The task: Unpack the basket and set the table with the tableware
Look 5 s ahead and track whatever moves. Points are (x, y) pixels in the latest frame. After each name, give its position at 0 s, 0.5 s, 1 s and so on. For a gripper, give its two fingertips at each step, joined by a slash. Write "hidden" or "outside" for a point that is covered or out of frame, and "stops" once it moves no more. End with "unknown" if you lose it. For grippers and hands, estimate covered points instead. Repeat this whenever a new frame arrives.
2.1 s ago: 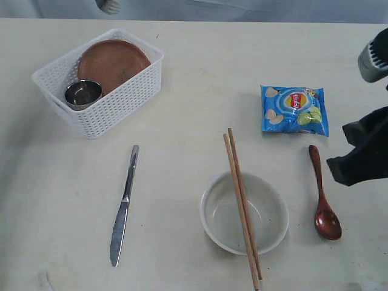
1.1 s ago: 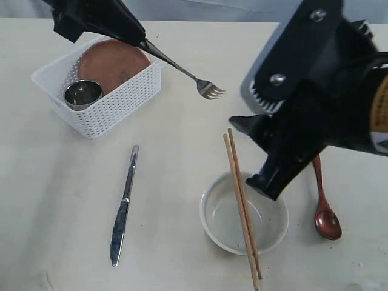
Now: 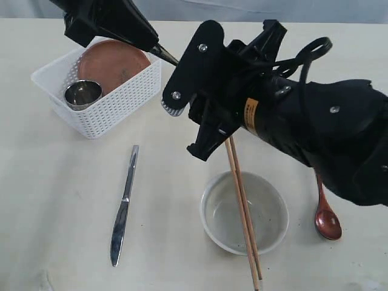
silver metal fork: (185, 70) (185, 70) (185, 69) (215, 63) (245, 58) (276, 65) (235, 70) (217, 74) (182, 70) (182, 73) (187, 82)
robot's left gripper: (154, 43)/(154, 44) (154, 43)/(154, 44) (155, 42)/(155, 43) (154, 33)/(158, 52) outside/(142, 14) outside (67, 48)/(79, 64) (100, 52)/(113, 57) (132, 84)/(141, 84) (144, 97)/(151, 96) (148, 78)/(155, 76)
robot's right gripper: (189, 96)/(211, 58) (182, 84)/(196, 61) (186, 74)/(188, 72) (191, 68)/(192, 66) (215, 53)/(217, 51) (267, 74)/(269, 73) (212, 61)/(213, 61) (191, 68)/(191, 68) (157, 57)/(158, 57) (158, 62)/(159, 62) (163, 97)/(164, 97)

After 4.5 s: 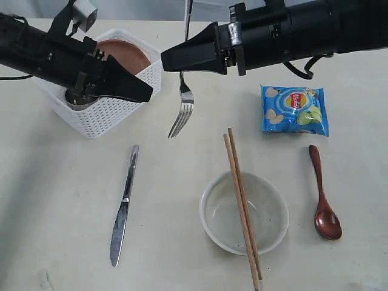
silver metal fork: (182, 73) (187, 83) (184, 83) (173, 71) (185, 61) (186, 56) (184, 52) (194, 46) (217, 38) (208, 58) (193, 65)
robot's left gripper: (144, 97)/(151, 96) (148, 76)/(156, 74) (148, 73)/(155, 72) (146, 79)/(154, 76) (158, 89)/(168, 82) (159, 100)/(176, 75) (163, 95)/(180, 61) (163, 94)/(180, 60) (162, 93)/(179, 65) (164, 84)/(177, 75) (162, 97)/(171, 101)
robot's right gripper: (157, 63)/(158, 63) (164, 98)/(164, 98) (160, 91)/(161, 91) (150, 69)/(151, 69) (168, 49)/(169, 50) (167, 46)/(167, 46) (166, 34)/(167, 35) (166, 28)/(166, 28) (199, 24)/(200, 26) (192, 53)/(193, 54) (178, 62)/(180, 64)

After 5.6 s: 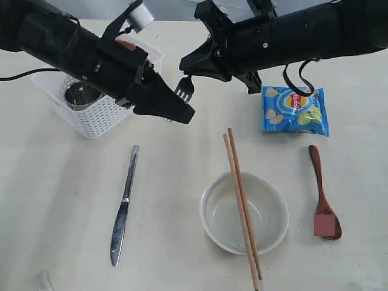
silver metal fork: (193, 70) (194, 71) (185, 68) (162, 54) (141, 38) hidden hidden hidden hidden hidden (269, 49)
robot's left gripper: (185, 112)/(192, 119) (193, 108)/(193, 108) (186, 109)/(186, 109) (145, 71)/(145, 72) (130, 70)/(131, 71) (157, 108)/(157, 108) (173, 107)/(174, 107) (188, 105)/(188, 106) (194, 104)/(195, 105) (182, 86)/(207, 121) (157, 51)/(186, 89)
robot's right gripper: (179, 66)/(181, 67) (167, 57)/(187, 79) (171, 36)/(196, 65) (219, 11)/(248, 39) (234, 21)/(263, 47) (217, 27)/(241, 61) (202, 37)/(229, 66) (195, 29)/(221, 58) (203, 52)/(207, 57) (206, 53)/(207, 54) (258, 27)/(258, 28)

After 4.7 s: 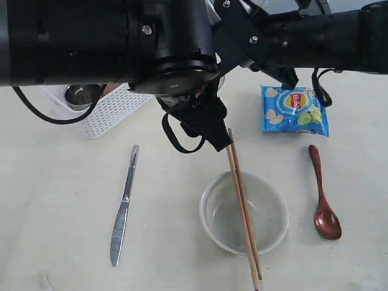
silver metal fork: hidden (260, 56) (220, 91) (193, 119) (185, 123) (163, 140) (148, 148) (145, 142) (145, 141) (146, 141) (141, 137)
robot's left gripper: (178, 83)/(203, 118) (118, 12)/(154, 51) outside/(35, 56) (17, 33)/(40, 53) (20, 75)/(44, 76) (115, 79)/(122, 63) (120, 78)/(125, 60) (135, 80)/(142, 64) (150, 92)/(161, 79) (156, 81)/(157, 80) (155, 78)/(156, 78)
robot's right gripper: (223, 46)/(223, 47) (257, 36)/(257, 36) (180, 87)/(180, 87) (157, 111)/(157, 111) (156, 110)/(156, 110) (127, 139)/(127, 139) (113, 128)/(113, 128) (113, 128)/(113, 128) (113, 128)/(113, 128) (113, 128)/(114, 129) (102, 115)/(121, 132)

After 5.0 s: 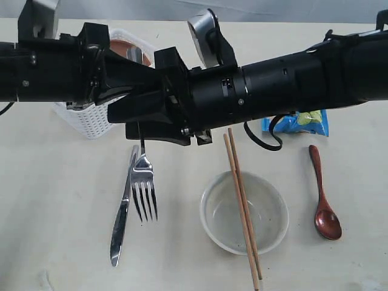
silver metal fork: (141, 137) (147, 114) (129, 172) (136, 197) (137, 219) (138, 221) (141, 216) (142, 217) (143, 216) stops
robot's left gripper: (155, 78)/(156, 78) (158, 55)/(159, 54) (156, 108)/(157, 108) (165, 141)/(165, 141) (162, 171)/(162, 171) (167, 166)/(167, 166) (162, 167)/(162, 167) (170, 171)/(170, 171) (166, 172)/(166, 172) (164, 172)/(167, 170) (161, 172)/(168, 168)
robot's right gripper: (102, 115)/(121, 132) (126, 64)/(150, 98) outside/(247, 29) outside/(249, 20) stops

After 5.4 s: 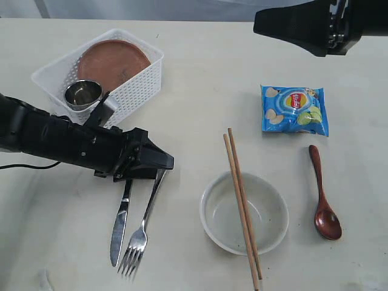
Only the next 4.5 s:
stainless steel cup: (84, 98) (84, 98) (84, 98) (84, 98) (84, 98) (84, 98) (83, 99) (85, 72) (120, 54) (148, 83)
robot's left gripper: (157, 174)/(172, 165) (162, 164)/(177, 153) (180, 154)/(180, 154) (144, 80)/(144, 80) (65, 61)/(84, 71) (61, 84)/(81, 99) (72, 97)/(78, 101) (74, 80)/(75, 81) (96, 25)/(98, 26) (137, 67)/(138, 68)
robot's right gripper: outside/(250, 20) outside/(249, 20) outside/(249, 20) outside/(249, 19) outside/(250, 25) outside/(251, 29) outside/(252, 28) outside/(253, 30) outside/(253, 29) (243, 38)/(254, 51)

